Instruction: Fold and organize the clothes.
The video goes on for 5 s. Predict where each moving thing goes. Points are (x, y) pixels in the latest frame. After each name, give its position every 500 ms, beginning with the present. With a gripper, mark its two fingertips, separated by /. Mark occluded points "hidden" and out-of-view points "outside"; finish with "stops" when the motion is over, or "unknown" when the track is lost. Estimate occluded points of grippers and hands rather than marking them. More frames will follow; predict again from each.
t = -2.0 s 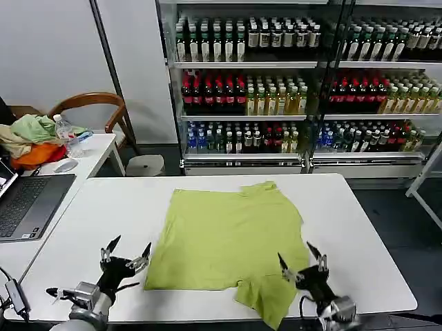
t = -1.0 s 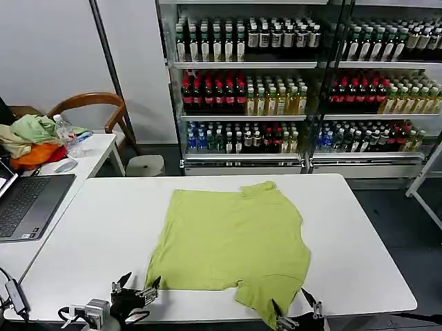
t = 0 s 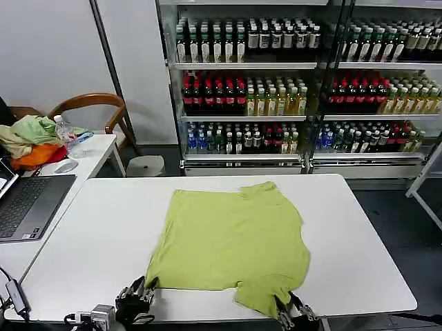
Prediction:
lime green T-shirt: (233, 243) (233, 245) (232, 249) (231, 249) (231, 246) (232, 237) (232, 233) stops
robot's left gripper: (150, 281)/(151, 281) (152, 283)/(154, 283) (149, 289)/(150, 289) (142, 292)/(144, 292) (152, 268)/(154, 268) (160, 248)/(161, 248) (165, 242)/(166, 242) (167, 235)/(168, 236) (157, 228)/(177, 233) (146, 227)/(168, 231) (148, 245)/(170, 248)
robot's right gripper: (283, 299)/(283, 299) (284, 297)/(284, 297) (287, 300)/(287, 300) (290, 300)/(290, 300) (290, 276)/(290, 276) (288, 254)/(288, 254) (292, 246)/(292, 246) (287, 246)/(287, 246) (274, 248)/(296, 243) (284, 247)/(307, 243) (287, 265)/(310, 260)

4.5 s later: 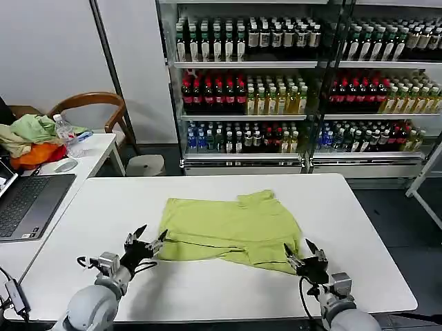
lime green T-shirt: (232, 231) (232, 231) (232, 231) (233, 232) (233, 237) (231, 247) (229, 257) stops
robot's left gripper: (146, 227)/(168, 231) (148, 245)/(170, 248) (160, 249)/(161, 250) (163, 250)/(164, 251) (157, 252)/(158, 252) (147, 268)/(148, 268) (136, 279)/(155, 282) (130, 263)/(155, 266) (139, 234)/(162, 238) (146, 220)/(167, 223) (148, 214)/(168, 218)
robot's right gripper: (284, 247)/(307, 243) (287, 265)/(310, 260) (298, 266)/(298, 266) (296, 267)/(296, 267) (300, 270)/(300, 270) (301, 286)/(301, 286) (293, 293)/(313, 287) (296, 279)/(322, 272) (290, 236)/(313, 231) (273, 209)/(294, 206) (256, 207)/(275, 204)

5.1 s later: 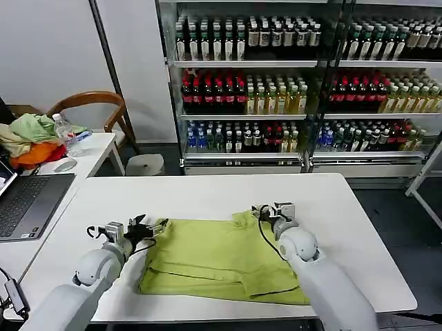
lime green T-shirt: (229, 259) (229, 259) (229, 259) (229, 260) (229, 262) (229, 264) (229, 267) (229, 270) stops
robot's left gripper: (148, 214)/(167, 217) (157, 217)/(158, 217) (161, 220)/(162, 220) (164, 219)/(165, 219) (164, 219)/(165, 220) (162, 229)/(163, 229) (157, 234)/(158, 234) (155, 240)/(156, 240) (155, 246)/(156, 246) (144, 245)/(166, 251) (146, 244)/(169, 246)
robot's right gripper: (254, 208)/(273, 205) (261, 208)/(261, 208) (259, 209)/(259, 209) (260, 210)/(260, 210) (264, 207)/(264, 207) (266, 216)/(266, 216) (267, 231)/(267, 231) (271, 241)/(271, 241) (273, 247)/(273, 247) (264, 258)/(286, 252) (273, 251)/(297, 244)

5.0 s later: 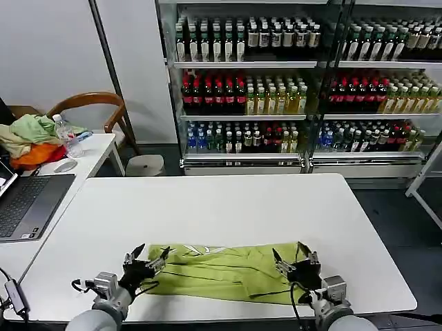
lime green T-shirt: (229, 272) (229, 272) (231, 272) (217, 269) (185, 263) (175, 260) (191, 262) (195, 263) stops
robot's left gripper: (146, 244)/(169, 246) (157, 254)/(159, 254) (161, 258)/(162, 258) (152, 251)/(153, 251) (103, 236)/(104, 236) (127, 226)/(129, 226) (187, 236)/(189, 236) (202, 237)/(225, 246) (212, 232)/(236, 241) (165, 237)/(188, 241) (149, 251)/(172, 251)
robot's right gripper: (273, 251)/(297, 244) (278, 246)/(303, 240) (280, 245)/(305, 239) (282, 243)/(306, 237) (284, 241)/(309, 235) (291, 240)/(316, 234) (297, 240)/(323, 236) stops

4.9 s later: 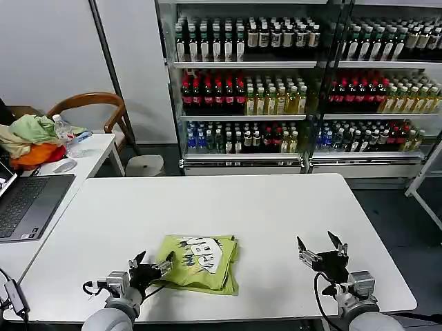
lime green T-shirt: (197, 264) (198, 264) (196, 262) (163, 254) (116, 244) (137, 243) (182, 242) (197, 242) (204, 245) (209, 247) (208, 247)
robot's left gripper: (149, 249)/(172, 250) (166, 255)/(167, 255) (169, 253)/(170, 253) (147, 234)/(148, 234) (72, 219)/(73, 218) (148, 225)/(150, 225) (206, 228)/(207, 229) (216, 224)/(240, 232) (203, 209)/(227, 215) (143, 210)/(168, 213) (130, 213)/(156, 216)
robot's right gripper: (300, 238)/(325, 234) (300, 238)/(326, 233) (299, 238)/(324, 233) (298, 235)/(324, 231) (293, 233)/(319, 229) (295, 236)/(321, 231) (296, 237)/(322, 232) (298, 234)/(324, 229) (288, 234)/(313, 229) (246, 245)/(268, 242) (229, 251)/(249, 250)

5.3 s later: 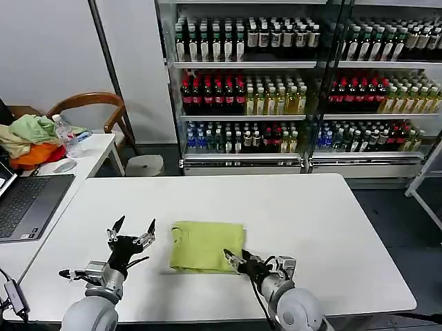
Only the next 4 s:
lime green T-shirt: (208, 247) (205, 247) (216, 243) (227, 240) (238, 236) (243, 234) stops
robot's left gripper: (128, 216)/(153, 218) (129, 218)/(154, 220) (129, 218)/(154, 220) (131, 219)/(156, 221) (131, 219)/(157, 221) (134, 219)/(160, 221) (135, 210)/(160, 213) (135, 196)/(161, 201) (137, 188)/(163, 194)
robot's right gripper: (233, 253)/(233, 253) (231, 253)/(231, 253) (243, 241)/(243, 241) (261, 238)/(261, 238) (266, 233)/(266, 233) (262, 235)/(282, 232) (287, 217)/(309, 212) (306, 196)/(330, 192) (317, 190)/(342, 185)

